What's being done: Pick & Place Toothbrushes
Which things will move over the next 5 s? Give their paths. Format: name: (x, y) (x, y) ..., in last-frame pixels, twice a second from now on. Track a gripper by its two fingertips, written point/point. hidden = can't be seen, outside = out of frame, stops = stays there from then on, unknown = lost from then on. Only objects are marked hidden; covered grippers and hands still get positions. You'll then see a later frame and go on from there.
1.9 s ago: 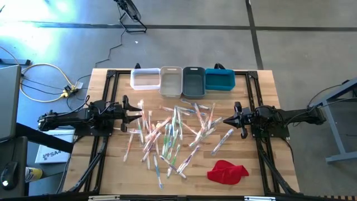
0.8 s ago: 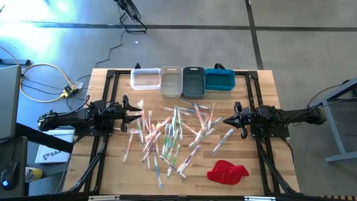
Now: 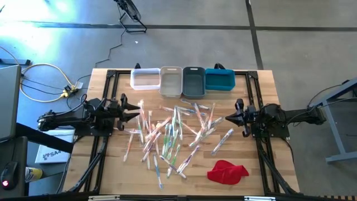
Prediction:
robot's right gripper: (226, 118)/(226, 118) (224, 113)/(224, 113) (218, 111)/(218, 111) (215, 121)/(215, 121) (218, 131)/(218, 131) (215, 132)/(215, 129) (219, 143)/(219, 137) (222, 145)/(222, 139) stops

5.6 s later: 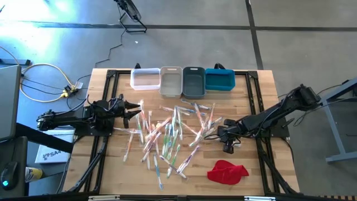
wrapped blue toothbrush: (226, 141) (224, 141) (214, 132) (209, 123) (206, 117) (205, 109) (205, 96) (210, 85) (216, 78) (218, 77) (215, 73)
robot's right gripper: (221, 142)/(221, 142) (217, 143)/(217, 143) (210, 140)/(210, 139) (206, 127)/(206, 127) (205, 121)/(205, 120) (204, 110)/(205, 109) (207, 96)/(207, 96) (212, 85)/(212, 85) (215, 77)/(216, 77) (214, 71)/(214, 71) (214, 71)/(214, 71)

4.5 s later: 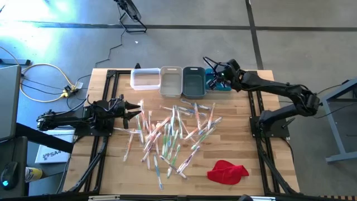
robot's right gripper: (214, 71)/(214, 71) (214, 71)/(214, 71) (217, 71)/(217, 70) (217, 74)/(217, 74) (216, 78)/(217, 77) (217, 78)/(217, 77) (217, 79)/(219, 75) (215, 77)/(216, 74) (207, 81)/(208, 80) (198, 91)/(198, 91) (207, 104)/(207, 104)

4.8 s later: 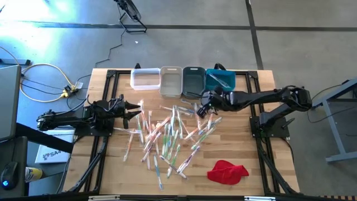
robot's right gripper: (201, 100)/(201, 100) (218, 105)/(218, 105) (229, 100)/(229, 100) (229, 93)/(229, 93) (231, 90)/(231, 90) (230, 89)/(230, 89) (228, 88)/(228, 88) (218, 95)/(218, 95) (205, 103)/(205, 103) (202, 106)/(202, 106) (195, 107)/(195, 107)

